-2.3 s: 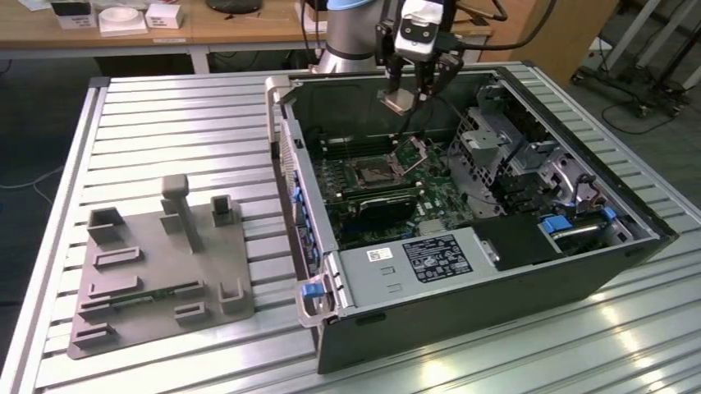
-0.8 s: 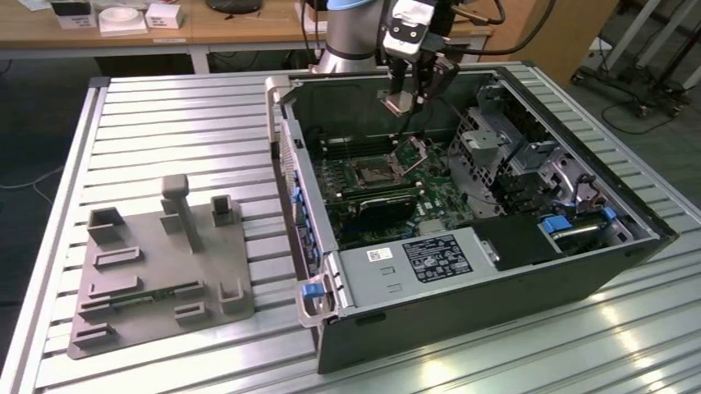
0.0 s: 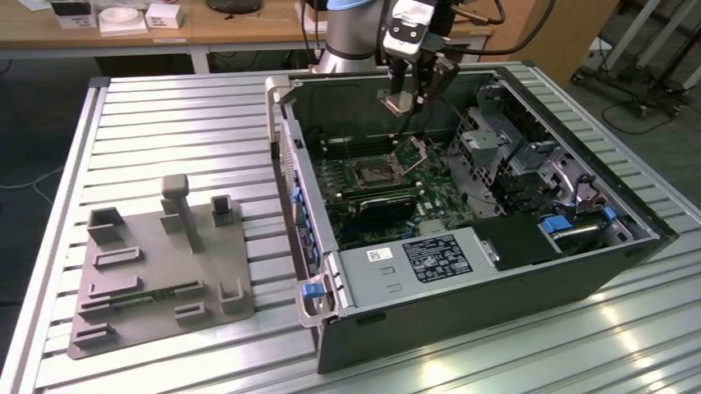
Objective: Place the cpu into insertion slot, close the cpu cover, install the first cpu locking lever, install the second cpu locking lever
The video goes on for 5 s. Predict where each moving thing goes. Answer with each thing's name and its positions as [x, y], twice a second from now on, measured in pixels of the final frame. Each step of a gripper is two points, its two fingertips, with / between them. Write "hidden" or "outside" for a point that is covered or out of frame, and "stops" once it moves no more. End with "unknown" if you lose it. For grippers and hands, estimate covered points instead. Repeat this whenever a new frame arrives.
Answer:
gripper: [415, 117]/[397, 101] [414, 117]/[397, 101] [414, 117]/[397, 101] [414, 118]/[398, 102] [413, 119]/[398, 102] [412, 120]/[399, 103] [411, 121]/[398, 104] [410, 122]/[398, 105] [408, 125]/[397, 108] [405, 127]/[395, 110] [403, 130]/[393, 112]

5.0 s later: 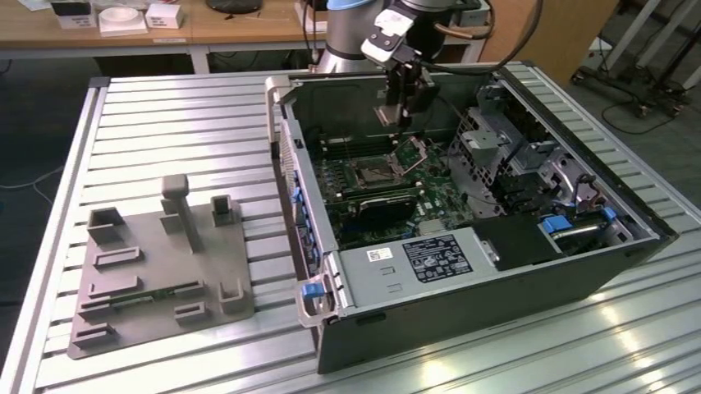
silver square CPU: [390, 114] [389, 117] [388, 118] [386, 120] [386, 122] [386, 123] [385, 123] [385, 125] [384, 127] [383, 132] [382, 135]
gripper: [403, 130]/[393, 112] [402, 132]/[391, 114] [399, 134]/[389, 116] [398, 136]/[388, 119] [398, 137]/[388, 120] [398, 137]/[388, 120] [398, 137]/[388, 120] [397, 139]/[388, 121] [395, 141]/[386, 124] [395, 145]/[385, 128] [393, 149]/[384, 132]

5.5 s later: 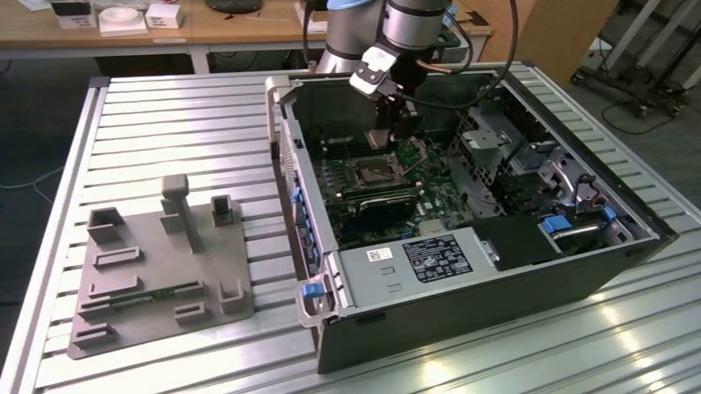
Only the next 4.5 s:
silver square CPU: [381, 138] [381, 138] [381, 138] [381, 140] [380, 143] [379, 147] [379, 151] [378, 155] [377, 159] [376, 162]
gripper: [391, 152]/[383, 135] [391, 152]/[383, 135] [391, 152]/[383, 135] [391, 153]/[382, 137] [390, 157]/[381, 140] [389, 161]/[380, 144] [388, 164]/[380, 148] [387, 168]/[379, 151] [386, 171]/[378, 155] [385, 174]/[377, 158]

